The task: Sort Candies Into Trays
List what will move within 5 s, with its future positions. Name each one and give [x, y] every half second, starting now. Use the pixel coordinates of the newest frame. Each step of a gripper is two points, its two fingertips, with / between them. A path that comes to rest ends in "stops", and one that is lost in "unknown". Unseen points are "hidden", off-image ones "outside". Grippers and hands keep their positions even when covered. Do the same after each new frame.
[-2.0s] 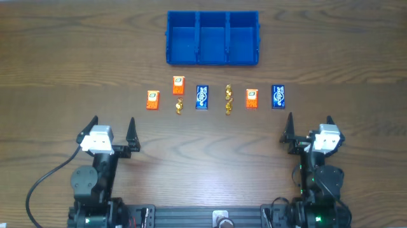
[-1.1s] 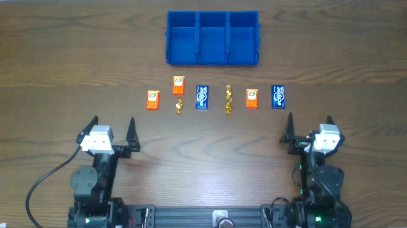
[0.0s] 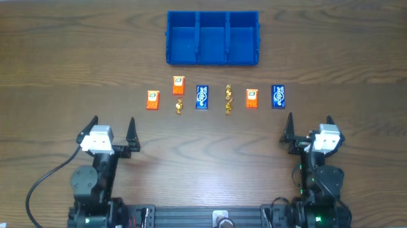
orange Tic Tac box: [153, 100] [153, 100] [153, 100] [153, 100] [153, 100] [152, 100] [151, 97] [150, 91] [166, 33] [180, 30] [182, 47]
robot's left gripper: [98, 112]/[133, 117] [102, 112]/[136, 118] [108, 79]/[141, 81] [138, 84]/[165, 87] [139, 91]/[165, 95] [145, 92]/[160, 94] [151, 92]/[160, 93] [149, 91]/[158, 92] [156, 11]/[168, 11] [179, 22]/[190, 22] [172, 20]/[192, 20]

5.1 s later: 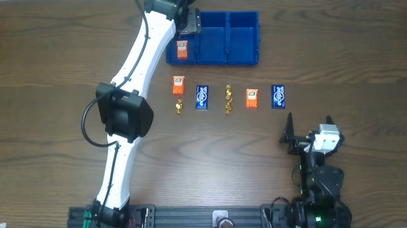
orange Tic Tac box: [179, 85] [179, 85] [179, 85] [179, 85] [179, 85] hidden hidden hidden hidden [181, 49] hidden
robot's left gripper: [169, 20]/[195, 19] [162, 27]/[196, 26] [168, 82]/[195, 82] [168, 86]/[194, 85] [168, 86]/[192, 84] [175, 84]/[186, 84] [176, 72]/[186, 72] [176, 11]/[187, 10] [174, 26]/[184, 26] [167, 26]/[193, 27] [221, 35]/[251, 36]

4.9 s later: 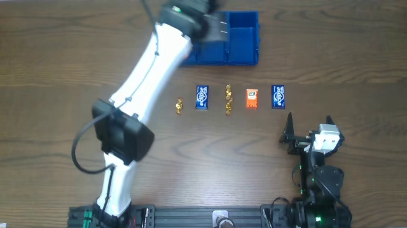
orange Tic Tac box: [252, 99] [252, 99] [252, 99] [252, 99] [251, 99] hidden hidden hidden hidden [178, 41] [177, 40]
robot's left gripper: [196, 25]/[224, 25] [241, 75]/[269, 78] [242, 86]/[266, 88] [244, 94]/[267, 97] [247, 96]/[261, 98] [250, 96]/[259, 97] [230, 45]/[241, 45] [170, 10]/[181, 9] [175, 20]/[185, 20] [170, 23]/[191, 23] outside

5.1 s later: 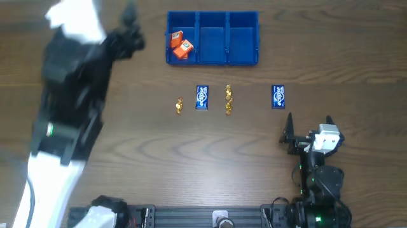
robot's left gripper: [87, 1]/outside [59, 75]/[104, 74] [72, 99]/[114, 100] [97, 110]/[132, 115] stops
robot's right gripper: [291, 114]/[326, 116] [291, 114]/[326, 116] [291, 114]/[326, 116] [291, 114]/[326, 116] [291, 114]/[326, 116] [291, 114]/[326, 116] [291, 106]/[326, 109] [281, 74]/[315, 77] [267, 97]/[297, 100] [267, 99]/[293, 101] [273, 98]/[289, 100]

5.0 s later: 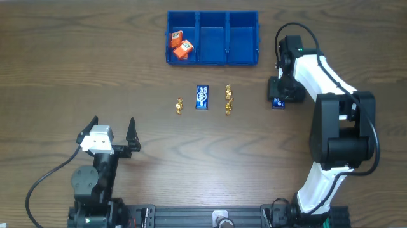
blue Eclipse mint tin: [278, 97] [278, 97] [278, 97] [278, 95] [268, 76] [234, 17] hidden hidden hidden hidden [209, 46]
robot's right gripper: [273, 98]/[289, 100] [273, 97]/[288, 98] [273, 96]/[286, 97] [274, 96]/[283, 96] [270, 75]/[279, 75] [213, 21]/[223, 20] [204, 30]/[213, 30] [209, 26]/[218, 26] [203, 28]/[227, 28] [197, 66]/[224, 66] [193, 93]/[216, 93]

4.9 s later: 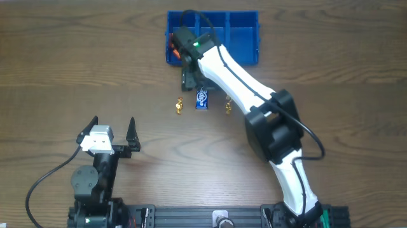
blue Eclipse mint tin: [202, 97] [202, 97] [199, 97] hidden hidden hidden hidden [221, 48] stops
robot's right gripper: [193, 89]/[218, 89] [193, 99]/[210, 99] [198, 98]/[204, 98] [197, 38]/[206, 38] [210, 17]/[218, 17] [207, 25]/[216, 24] [198, 35]/[227, 32] [168, 55]/[203, 51] [170, 101]/[199, 98] [168, 105]/[194, 103] [174, 108]/[186, 108]

